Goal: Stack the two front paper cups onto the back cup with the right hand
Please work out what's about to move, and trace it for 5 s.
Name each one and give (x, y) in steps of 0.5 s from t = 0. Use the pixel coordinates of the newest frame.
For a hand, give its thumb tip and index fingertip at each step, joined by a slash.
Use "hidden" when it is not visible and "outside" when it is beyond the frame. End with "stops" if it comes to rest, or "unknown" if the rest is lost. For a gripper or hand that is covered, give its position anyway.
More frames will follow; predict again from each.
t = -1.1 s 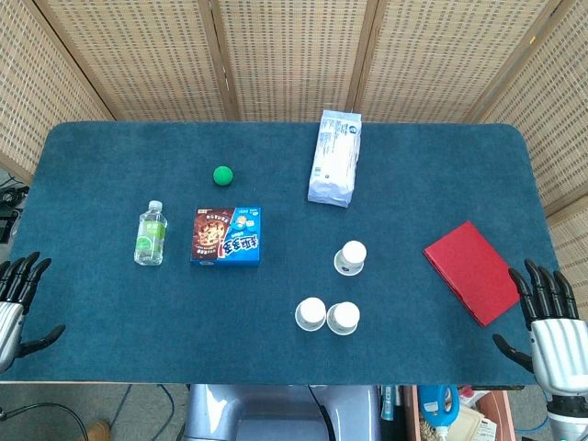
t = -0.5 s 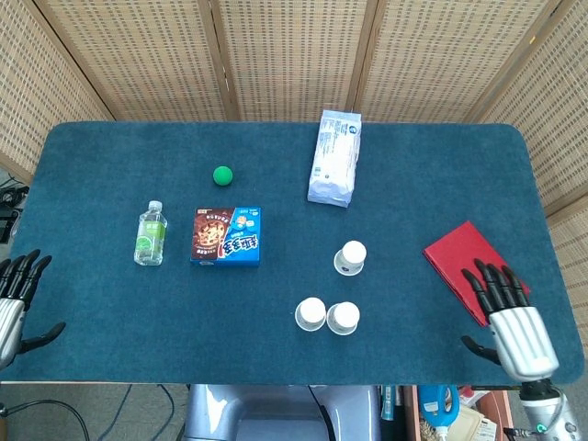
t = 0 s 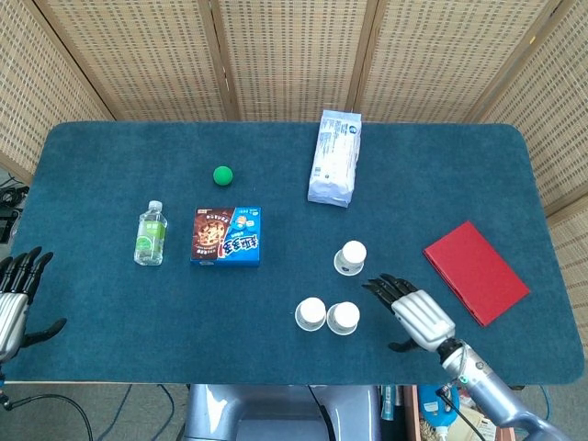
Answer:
white paper cup: (344, 318) (344, 318) (345, 319) (343, 316) (355, 279) (358, 252) (352, 249) (352, 249) (352, 254) stops
left robot hand: (66, 320)/(52, 254) (64, 317)/(51, 251) (62, 316)/(48, 250) (63, 316)/(49, 250) (62, 316)/(47, 250) (60, 315)/(44, 249) (61, 314)/(44, 247) (60, 313)/(43, 247) (60, 313)/(43, 247) (59, 312)/(41, 246) (57, 312)/(37, 245)
right robot hand: (389, 345)/(362, 286) (361, 340)/(339, 292) (348, 334)/(337, 302) (347, 331)/(336, 299) (357, 296)/(350, 263) (358, 267)/(355, 236) (352, 262)/(350, 233) (353, 265)/(347, 230) (350, 279)/(335, 229) (338, 302)/(314, 249) (320, 328)/(288, 280)

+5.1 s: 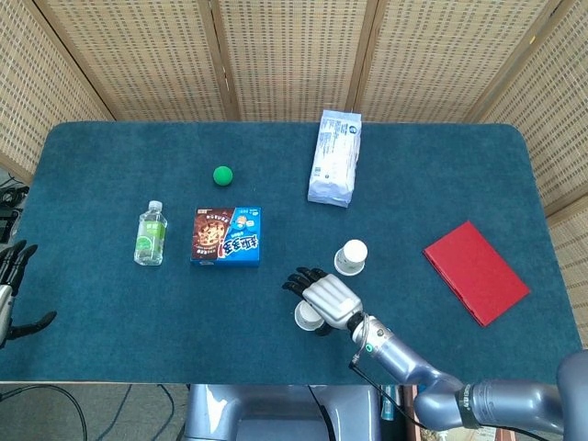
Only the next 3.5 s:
white paper cup: (310, 314) (311, 315) (321, 291) (347, 257) (354, 249) (354, 250) (351, 255) (351, 255)
right robot hand: (317, 333)/(283, 287) (315, 329)/(300, 300) (324, 304)/(313, 275) (347, 271)/(341, 240) (354, 263)/(350, 233) (356, 263)/(348, 220) (374, 273)/(363, 209) (401, 282)/(390, 217)

